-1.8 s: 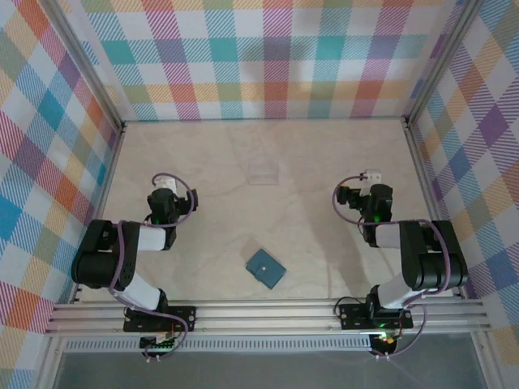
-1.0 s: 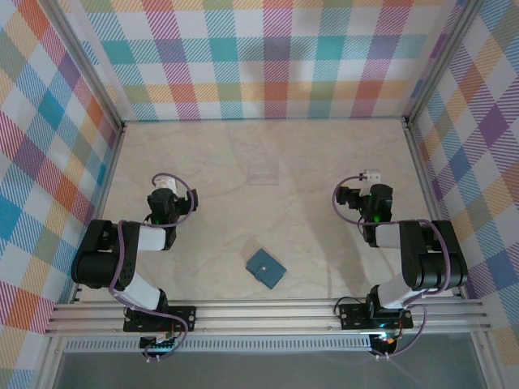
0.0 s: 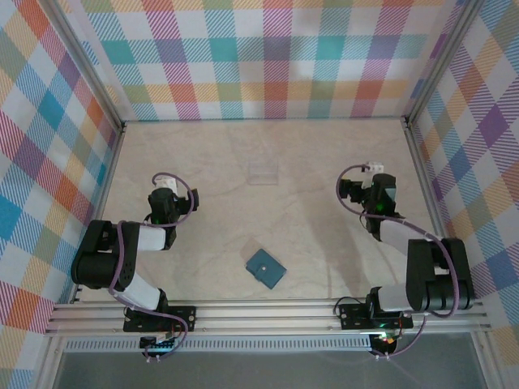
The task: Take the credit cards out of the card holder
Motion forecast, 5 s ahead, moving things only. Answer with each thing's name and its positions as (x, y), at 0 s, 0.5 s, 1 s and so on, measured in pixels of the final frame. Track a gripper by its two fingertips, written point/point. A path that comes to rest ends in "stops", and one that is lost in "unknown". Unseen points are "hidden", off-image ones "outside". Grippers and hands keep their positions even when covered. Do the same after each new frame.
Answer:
teal card holder: (266, 268) (266, 268) (266, 268) (266, 268) (266, 268) (266, 268) (267, 254) (266, 248) (265, 245) stops
robot's left gripper: (165, 189)/(192, 188) (166, 171)/(195, 166) (172, 197)/(200, 189) (166, 203)/(196, 198) (164, 202)/(194, 198) (167, 207)/(197, 202) (181, 220)/(209, 214) (192, 226)/(218, 220) (202, 229)/(227, 225) (237, 234)/(253, 231) (256, 232)/(266, 230)
robot's right gripper: (347, 178)/(375, 178) (321, 189)/(344, 187) (284, 239)/(305, 230) (255, 267)/(273, 248) (257, 275)/(272, 254) (260, 273)/(272, 257) (260, 256)/(277, 248) (253, 238)/(274, 236) (254, 229)/(279, 231) (271, 226)/(283, 228) (267, 230)/(274, 232)

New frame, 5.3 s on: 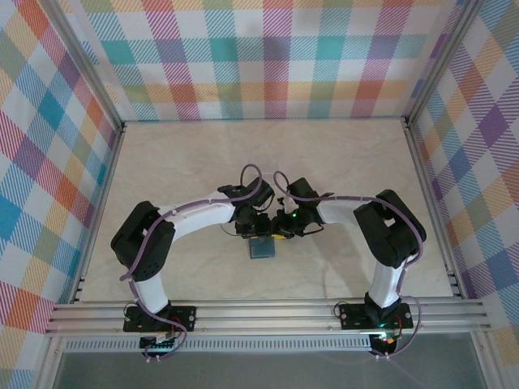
robot's left gripper: (260, 234)/(269, 234) (257, 238)/(266, 238) (256, 238)/(264, 239) (260, 237)/(262, 238) (252, 234)/(257, 235) (257, 236)/(265, 239) (258, 240)/(264, 242) (260, 236)/(261, 237) (245, 242)/(245, 242) stops
robot's right gripper: (269, 232)/(272, 232) (269, 232)/(271, 232) (269, 232)/(271, 233) (270, 232)/(271, 232) (270, 232)/(271, 232) (269, 233)/(270, 234) (269, 233)/(270, 234) (270, 230)/(271, 230) (275, 231)/(276, 231) (269, 231)/(290, 232) (260, 229)/(286, 228)

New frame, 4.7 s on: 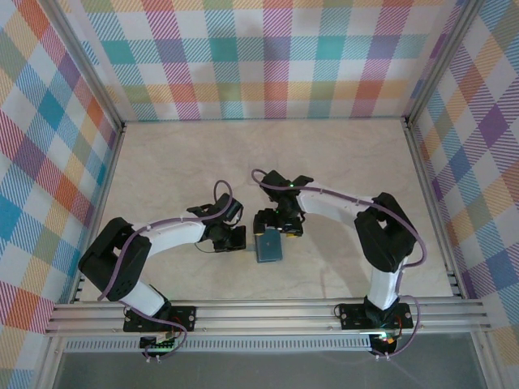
teal card holder: (268, 245) (268, 245) (268, 245) (266, 247) (261, 249) (256, 251) (255, 252) (255, 252) (255, 252) (257, 252) (261, 252)
robot's left gripper: (244, 244)/(245, 244) (244, 245)/(245, 245) (244, 245)/(245, 245) (244, 245)/(245, 245) (244, 245)/(245, 245) (233, 244)/(238, 244) (232, 240)/(240, 240) (247, 250)/(250, 249) stops
robot's right gripper: (262, 230)/(287, 230) (259, 227)/(285, 228) (262, 227)/(287, 227) (264, 224)/(287, 224) (272, 226)/(278, 226) (268, 225)/(269, 225) (264, 226)/(264, 226) (262, 226)/(265, 226) (268, 230)/(282, 231) (275, 240)/(293, 239) (280, 247)/(299, 243)

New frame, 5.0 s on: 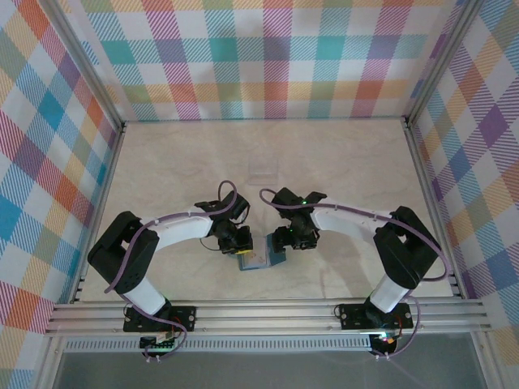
pale pink credit card: (254, 252) (254, 252) (254, 252) (254, 252) (254, 252) (256, 252) (259, 251) (263, 251) (266, 250) (269, 248) (274, 249)
robot's right gripper: (281, 247)/(300, 243) (287, 251)/(308, 244) (278, 238)/(289, 236) (266, 242)/(271, 243) (264, 245)/(268, 246) (263, 246)/(266, 247) (266, 245)/(267, 246) (271, 246)/(274, 246) (268, 246)/(272, 247) (275, 243)/(276, 243) (283, 243)/(284, 243)

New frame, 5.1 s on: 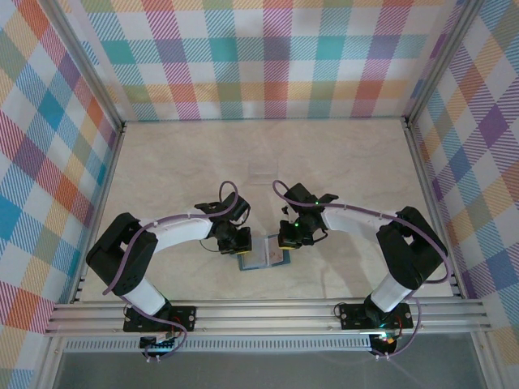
clear plastic tray: (264, 172) (264, 172) (264, 172) (264, 172) (264, 172) (264, 172) (264, 171) (264, 170) (264, 170) (265, 176) (269, 183)
robot's left gripper: (248, 249)/(250, 249) (248, 249)/(251, 249) (247, 249)/(250, 249) (236, 244)/(243, 243) (215, 245)/(224, 243) (208, 248)/(217, 247) stops
robot's right gripper: (282, 243)/(282, 243) (275, 242)/(277, 242) (277, 241)/(278, 241) (277, 220)/(277, 220) (269, 191)/(269, 190) (265, 166)/(265, 165) (267, 170)/(267, 170) (265, 160)/(265, 159) (264, 161)/(264, 160) (268, 171)/(268, 170) (280, 187)/(280, 186)

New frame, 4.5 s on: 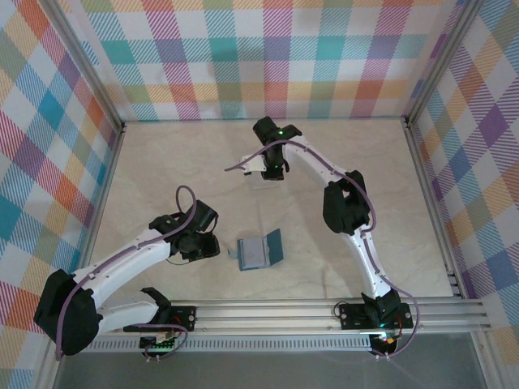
clear plastic tray: (265, 176) (269, 183) (273, 190) (277, 198) stops
robot's left gripper: (206, 249)/(215, 248) (205, 250)/(215, 248) (205, 249)/(215, 248) (207, 251)/(217, 249) (209, 250)/(218, 248) (209, 249)/(219, 247) (210, 249)/(220, 247) (210, 249)/(220, 247) (211, 249)/(221, 247) (238, 240)/(245, 239) (241, 245)/(244, 245)
robot's right gripper: (268, 171)/(268, 171) (280, 187)/(280, 186) (279, 188)/(278, 182) (282, 193)/(281, 181) (278, 199)/(278, 181) (277, 192)/(278, 174) (276, 186)/(278, 167) (276, 185)/(277, 166) (275, 183)/(278, 164) (271, 189)/(281, 183) (262, 227)/(268, 226)

